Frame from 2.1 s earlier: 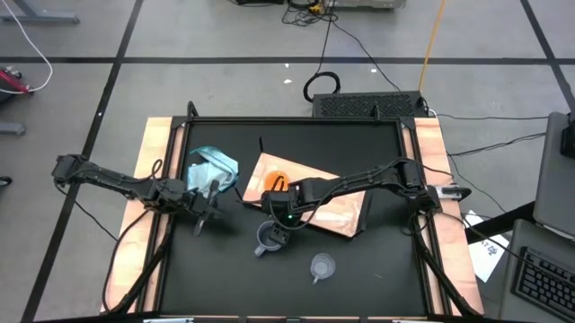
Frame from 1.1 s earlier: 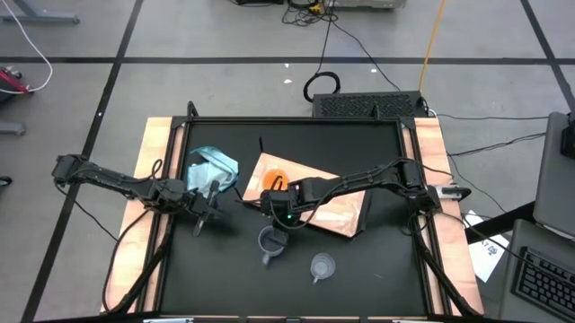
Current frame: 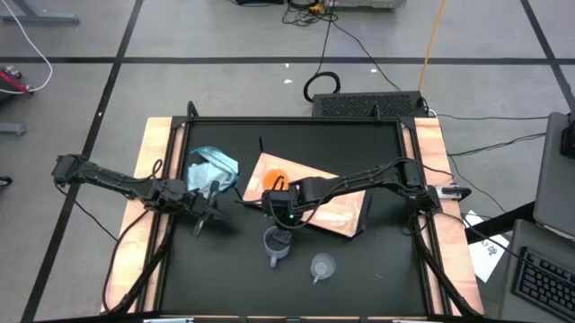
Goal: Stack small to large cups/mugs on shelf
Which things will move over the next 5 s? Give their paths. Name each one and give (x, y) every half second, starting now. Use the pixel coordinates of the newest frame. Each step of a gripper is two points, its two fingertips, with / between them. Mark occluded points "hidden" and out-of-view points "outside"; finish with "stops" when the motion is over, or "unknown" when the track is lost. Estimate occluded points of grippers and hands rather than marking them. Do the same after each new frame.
gray mug: (277, 244) (282, 243) (287, 241) (292, 236) (299, 218) (303, 211) (304, 206) (304, 201) (304, 199) (308, 197) (309, 196)
right gripper: (279, 236)/(281, 231) (285, 235)/(286, 230) (290, 233)/(292, 229) (295, 229)/(297, 224) (303, 211)/(305, 206) (307, 203)/(309, 199) (308, 199)/(310, 195) (308, 194)/(310, 189) (309, 192)/(311, 188) (312, 190)/(314, 186) (314, 190)/(316, 185)

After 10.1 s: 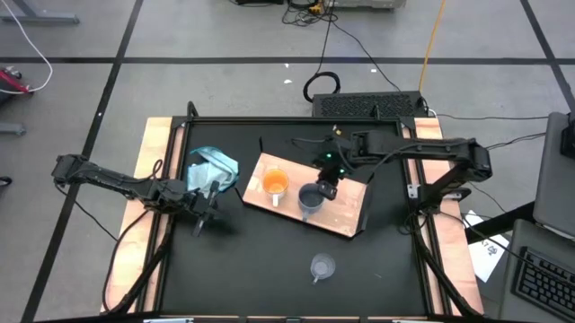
right gripper: (319, 188)/(323, 177) (323, 193)/(325, 186) (327, 213)/(328, 209) (331, 227)/(331, 225) (341, 227)/(341, 225) (355, 229)/(355, 226) (367, 231)/(366, 229) (370, 236)/(369, 233) stops

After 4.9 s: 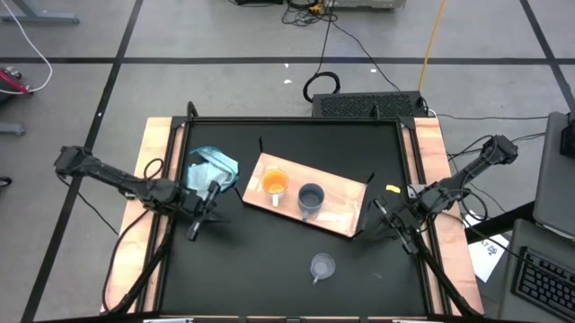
left gripper: (229, 223)/(230, 220) (253, 231)/(254, 228) (263, 233)/(264, 230) (277, 245)/(278, 242) (304, 256)/(305, 253) (325, 256)/(327, 253) (326, 254)/(328, 251) (320, 258)/(322, 255) (319, 269)/(321, 267) (320, 269)/(322, 267) (325, 262)/(327, 260)

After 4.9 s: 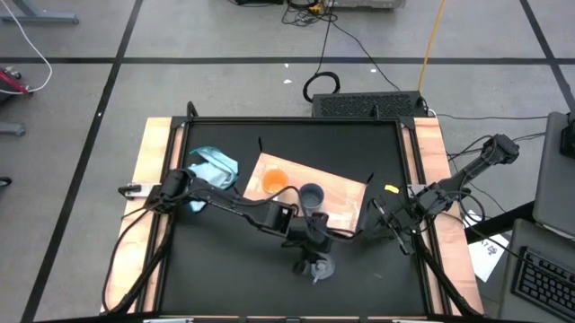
clear plastic cup: (323, 266) (323, 266) (323, 266) (323, 266) (323, 266) (322, 266) (322, 266) (316, 266) (323, 266) (327, 258) (327, 253)
left gripper: (326, 261)/(328, 259) (320, 264)/(322, 262) (314, 268)/(322, 263) (313, 270)/(324, 263) (311, 270)/(324, 263) (310, 271)/(322, 262) (310, 270)/(322, 260) (305, 272)/(314, 256) (310, 272)/(319, 257) (314, 266)/(322, 250) (314, 260)/(321, 245)

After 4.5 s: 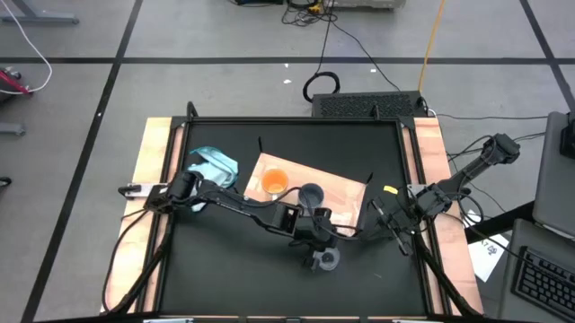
clear plastic cup: (327, 258) (327, 253) (328, 247) (328, 239) (327, 222) (330, 214) (332, 213) (335, 213) (332, 214) (331, 214) (336, 212)
left gripper: (314, 266)/(322, 250) (314, 260)/(321, 245) (314, 254)/(321, 239) (314, 246)/(321, 231) (314, 229)/(320, 213) (318, 219)/(323, 203) (321, 218)/(325, 202) (323, 217)/(328, 201) (322, 218)/(327, 202) (322, 217)/(327, 202) (328, 215)/(331, 200)

